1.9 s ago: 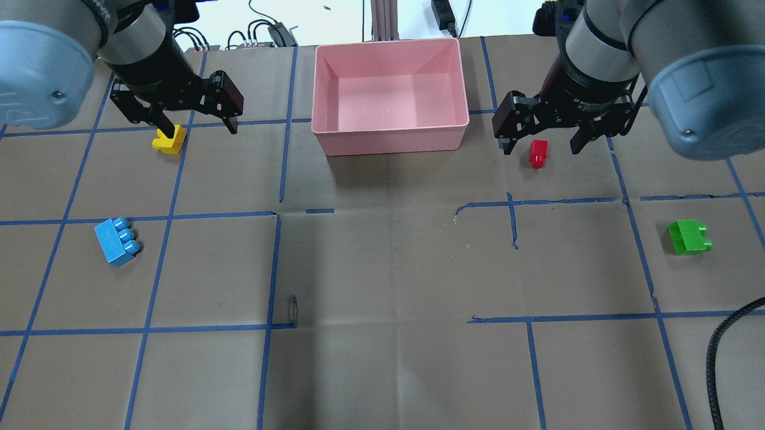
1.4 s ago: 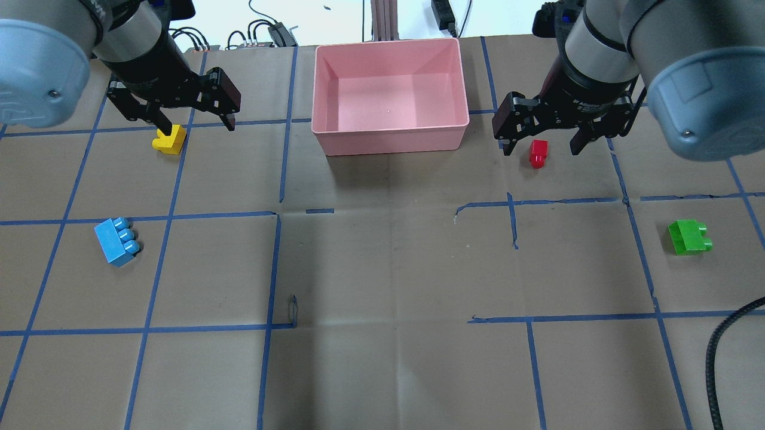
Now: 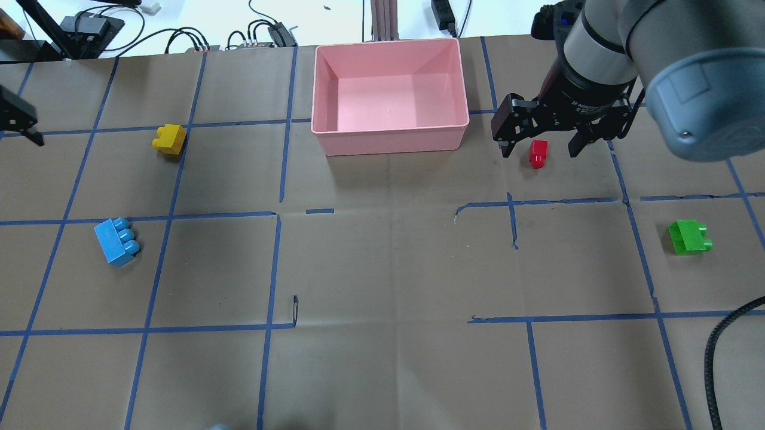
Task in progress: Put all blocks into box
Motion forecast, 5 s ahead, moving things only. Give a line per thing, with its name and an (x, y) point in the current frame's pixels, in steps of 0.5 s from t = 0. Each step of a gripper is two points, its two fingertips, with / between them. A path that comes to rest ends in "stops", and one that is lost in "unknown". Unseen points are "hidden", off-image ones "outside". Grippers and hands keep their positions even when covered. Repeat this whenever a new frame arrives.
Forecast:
blue block: (117, 240) (117, 240) (117, 240) (117, 240) (117, 240) (117, 240) (117, 240) (117, 240) (118, 242) (106, 218) (113, 168)
green block: (690, 237) (690, 237) (690, 237) (690, 237) (690, 237) (690, 237) (690, 237) (690, 237) (690, 237) (694, 234) (705, 208)
robot's left gripper: outside/(43, 142) outside/(17, 167) outside/(42, 186) (46, 242)/(86, 210) (76, 245)/(112, 216) (94, 238)/(128, 211) (102, 248)/(136, 221) (103, 247)/(134, 223) (110, 246)/(133, 228) (102, 233)/(126, 215) (89, 171)/(115, 154)
robot's right gripper: (506, 153)/(567, 153) (545, 158)/(607, 152) (674, 156)/(737, 144) (726, 180)/outside (690, 211)/(740, 208) (681, 227)/(728, 226) (676, 230)/(721, 229) (672, 233)/(716, 233) (671, 239)/(711, 239) (675, 244)/(704, 244) (693, 222)/(724, 221)

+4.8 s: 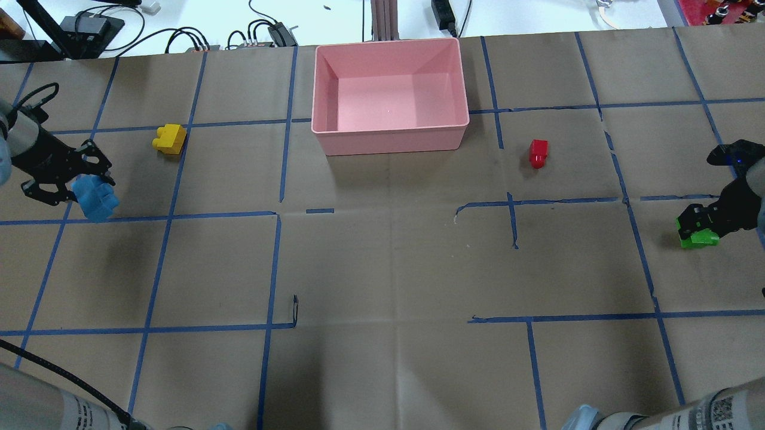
blue block: (94, 197) (145, 116) (240, 72) (318, 74) (353, 88) (366, 93) stops
green block: (698, 232) (718, 167) (699, 113) (653, 90) (617, 79) (572, 69) (511, 65) (440, 65) (406, 63) (402, 74) (400, 99)
robot's left gripper: (89, 201)/(114, 183) (117, 116)/(146, 102) (235, 62)/(265, 54) (313, 75)/(339, 69) (341, 74)/(367, 67) (332, 56)/(371, 47) (243, 30)/(289, 22) (156, 32)/(203, 24) (104, 62)/(149, 58) (121, 97)/(159, 96) (148, 125)/(181, 127)
robot's right gripper: (683, 235)/(713, 235) (709, 182)/(742, 180) (696, 111)/(730, 103) (628, 97)/(656, 89) (607, 91)/(634, 83) (564, 70)/(590, 62) (497, 68)/(522, 59) (421, 68)/(444, 56) (392, 70)/(413, 58) (387, 73)/(415, 56) (403, 69)/(436, 51)

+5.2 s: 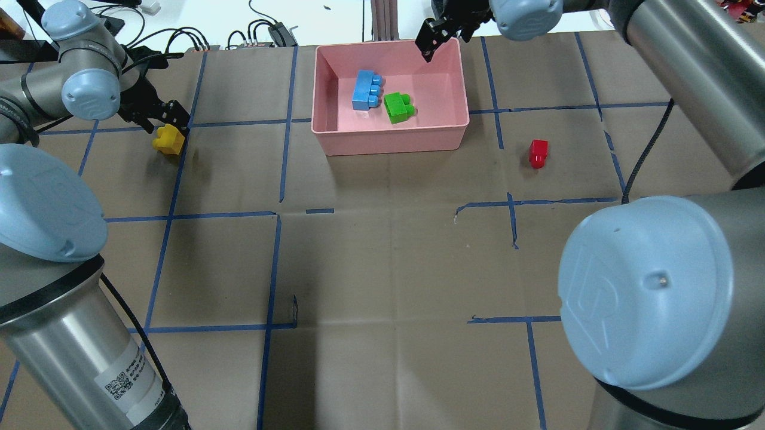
yellow block: (170, 140) (169, 140) (168, 140) (162, 136) (150, 110) (179, 69) (276, 42) (346, 43) (365, 70) stops
red block: (539, 153) (539, 153) (539, 153) (539, 153) (539, 153) (539, 153) (539, 153) (539, 153) (539, 153) (539, 155) (550, 140)
robot's left gripper: (152, 130)/(185, 133) (154, 133)/(186, 137) (153, 134)/(183, 138) (153, 133)/(175, 137) (137, 108)/(162, 111) (157, 66)/(184, 64) (262, 43)/(290, 34) (334, 46)/(360, 35) (343, 50)/(375, 37) (312, 46)/(353, 33) (234, 50)/(279, 40)
robot's right gripper: (426, 60)/(461, 42) (493, 56)/(533, 38) (519, 108)/(561, 95) (537, 143)/(580, 142) (523, 151)/(564, 154) (519, 154)/(558, 157) (520, 153)/(557, 156) (524, 156)/(551, 158) (523, 159)/(550, 161) (526, 161)/(545, 162) (537, 151)/(552, 151)

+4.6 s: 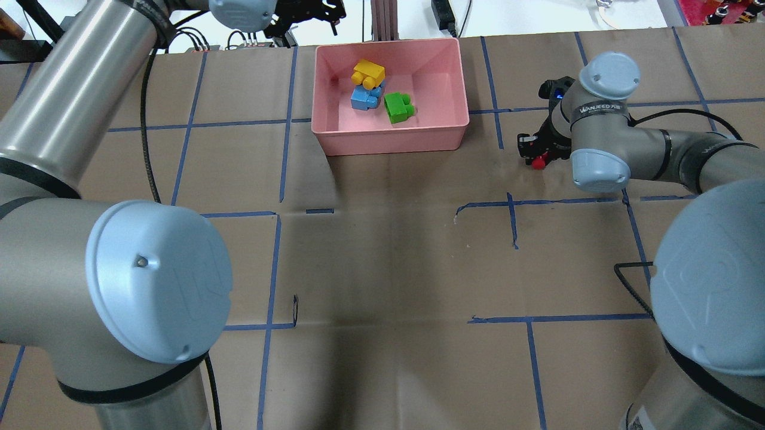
red block: (539, 155) (554, 133) (504, 86) (434, 70) (370, 103) (343, 128) stops
robot's left gripper: (289, 44)/(331, 32) (218, 58)/(265, 48) (192, 97)/(243, 88) (177, 118)/(233, 109) (179, 123)/(236, 115) (184, 131)/(241, 128) (181, 131)/(237, 129) stops
robot's right gripper: (528, 161)/(544, 162) (542, 139)/(558, 139) (512, 78)/(528, 75) (412, 83)/(427, 78) (377, 81)/(396, 76) (373, 83)/(410, 73) (417, 69)/(459, 61) (471, 95)/(523, 83) (492, 162)/(549, 148) (495, 179)/(553, 164) (494, 178)/(554, 169)

